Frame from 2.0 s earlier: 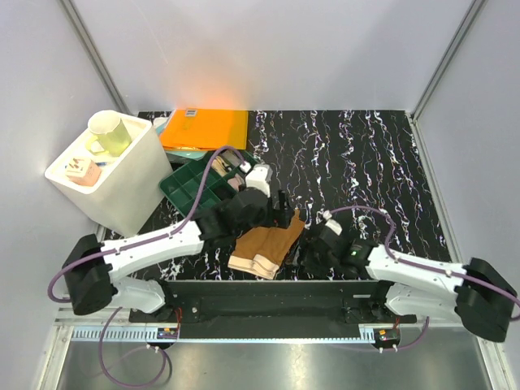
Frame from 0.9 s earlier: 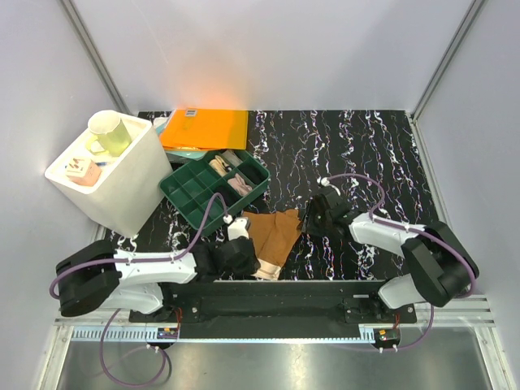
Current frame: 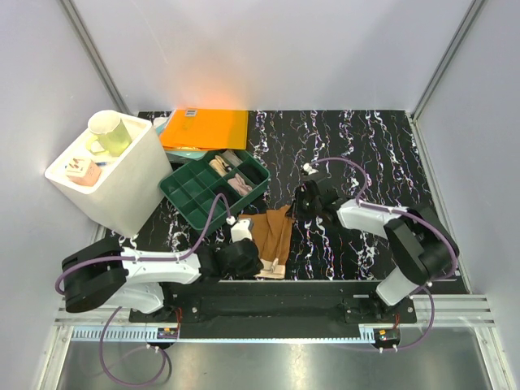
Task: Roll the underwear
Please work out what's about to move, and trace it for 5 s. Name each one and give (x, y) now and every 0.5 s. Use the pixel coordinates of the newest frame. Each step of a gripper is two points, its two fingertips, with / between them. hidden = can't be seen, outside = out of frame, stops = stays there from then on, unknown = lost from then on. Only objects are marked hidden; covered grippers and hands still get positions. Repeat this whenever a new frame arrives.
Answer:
brown underwear with beige waistband: (265, 241) (265, 241) (266, 242) (266, 243) (267, 243) (269, 241) (274, 239) (273, 239) (272, 239) (273, 240) (277, 240)
robot's left gripper: (262, 265)/(262, 265) (261, 266)/(261, 266) (253, 257)/(269, 257) (226, 265)/(241, 262) (237, 266)/(241, 265) (250, 255)/(250, 255) (266, 250)/(266, 250) (258, 260)/(258, 260) (257, 262)/(257, 262) (266, 258)/(266, 258) (279, 258)/(279, 258)
robot's right gripper: (287, 215)/(287, 215) (286, 215)/(294, 216) (279, 260)/(292, 262) (283, 272)/(288, 273) (283, 272)/(284, 273) (283, 272)/(284, 272) (284, 271)/(286, 271) (288, 269)/(294, 271) (277, 256)/(280, 256) (275, 267)/(276, 267) (276, 267)/(278, 268)

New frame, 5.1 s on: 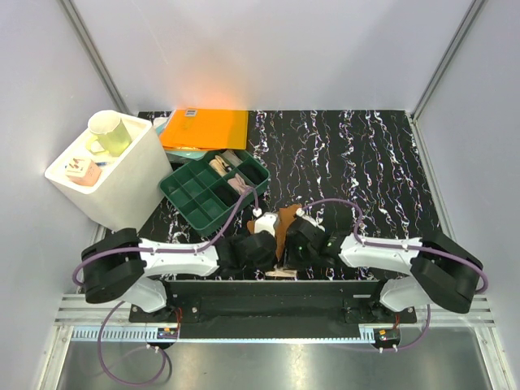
brown underwear with beige waistband: (278, 240) (282, 240) (285, 241) (286, 241) (289, 241) (292, 240) (294, 239) (296, 238) stops
robot's left gripper: (277, 261)/(277, 261) (285, 265)/(285, 265) (285, 266)/(285, 266) (289, 266)/(289, 266) (293, 264)/(293, 264) (300, 266)/(300, 266) (303, 266)/(303, 266) (304, 265)/(304, 265) (304, 264)/(304, 264) (299, 262)/(306, 264) (283, 246)/(295, 248)
robot's right gripper: (277, 266)/(283, 267) (287, 264)/(296, 266) (305, 271)/(312, 272) (307, 272)/(307, 272) (307, 272)/(307, 272) (307, 272)/(307, 272) (303, 274)/(312, 275) (299, 274)/(311, 276) (301, 273)/(307, 274) (304, 273)/(304, 273) (303, 271)/(303, 271)

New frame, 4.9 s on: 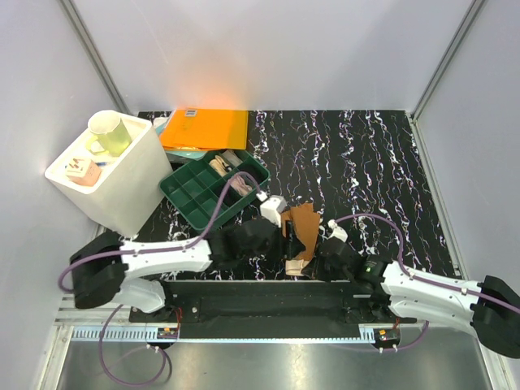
robot's left gripper: (290, 243)/(304, 246) (281, 260)/(291, 261) (287, 261)/(288, 261) (285, 261)/(285, 261) (283, 262)/(283, 262) stops
robot's right gripper: (304, 272)/(304, 272) (302, 271)/(302, 271) (301, 270)/(301, 270) (295, 232)/(305, 234) (283, 211)/(291, 211) (280, 214)/(287, 214) (281, 213)/(289, 212) (283, 215)/(284, 215) (289, 203)/(289, 203) (312, 215)/(312, 215) (319, 215)/(319, 215)

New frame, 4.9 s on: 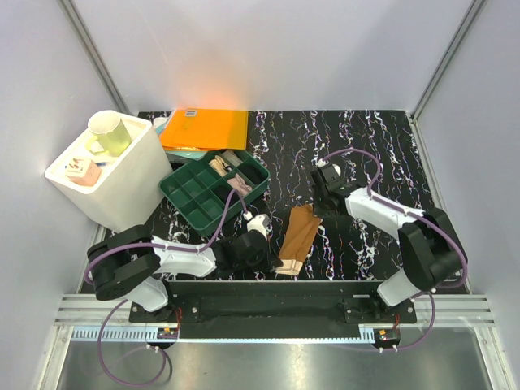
brown underwear with beige waistband: (299, 238) (298, 238) (297, 238) (295, 238) (294, 238) (293, 238) (293, 238) (290, 246) (288, 250) (287, 253) (285, 257)
robot's left gripper: (280, 264)/(280, 264) (281, 264)/(281, 264) (281, 264)/(281, 264) (281, 264)/(281, 264) (281, 264)/(281, 264) (269, 265)/(281, 264) (282, 263)/(282, 263) (271, 269)/(271, 269) (265, 276)/(265, 276) (262, 278)/(263, 278) (260, 278)/(261, 278)
robot's right gripper: (318, 214)/(318, 214) (314, 214)/(326, 214) (300, 250)/(315, 254) (291, 250)/(306, 256) (299, 260)/(299, 260) (296, 259)/(296, 259) (292, 257)/(299, 259) (276, 266)/(290, 257) (267, 287)/(278, 270) (257, 292)/(268, 274) (261, 287)/(266, 278)

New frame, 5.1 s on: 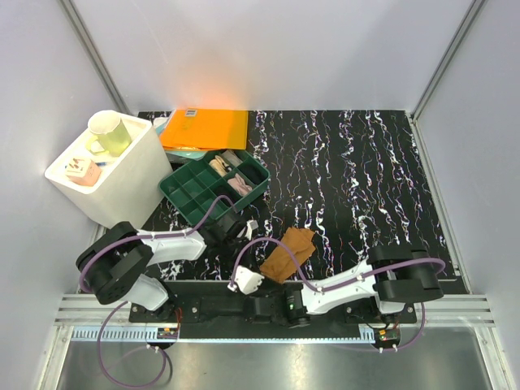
brown underwear with beige waistband: (285, 258) (285, 258) (288, 256) (289, 253) (290, 253) (295, 253) (297, 255) (295, 254) (290, 251) (283, 247) (272, 242)
robot's left gripper: (260, 278)/(261, 278) (248, 273)/(260, 272) (237, 254)/(251, 253) (253, 241)/(264, 244) (264, 247)/(271, 250) (276, 249)/(276, 249) (278, 254)/(278, 254) (279, 255)/(279, 255) (278, 256)/(278, 256) (262, 257)/(272, 257) (246, 251)/(260, 247)
robot's right gripper: (263, 284)/(265, 280) (265, 282)/(265, 282) (263, 271)/(263, 271) (270, 261)/(270, 261) (275, 257)/(275, 257) (275, 257)/(280, 257) (287, 237)/(303, 240) (291, 261)/(308, 270) (285, 263)/(298, 270) (284, 263)/(284, 263) (275, 254)/(275, 254)

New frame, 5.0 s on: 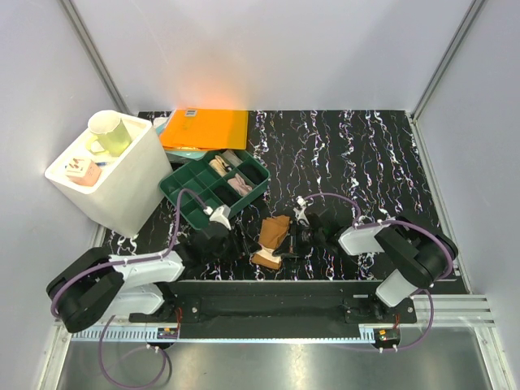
brown underwear with beige waistband: (271, 242) (273, 242) (277, 243) (280, 247) (285, 250) (284, 250) (278, 255) stops
robot's left gripper: (247, 250)/(260, 247) (262, 248)/(264, 247) (270, 244)/(270, 244) (271, 250)/(271, 250) (271, 250)/(271, 250) (270, 250)/(271, 249) (252, 247)/(265, 243) (236, 253)/(250, 252) (247, 251)/(258, 253) (256, 252)/(266, 254) (264, 253)/(264, 253)
robot's right gripper: (275, 254)/(275, 254) (276, 255)/(276, 255) (277, 243)/(287, 242) (264, 262)/(275, 253) (268, 272)/(278, 261) (274, 263)/(274, 263) (270, 272)/(270, 272) (270, 269)/(270, 269) (270, 266)/(270, 266) (271, 260)/(271, 260) (271, 260)/(271, 260)

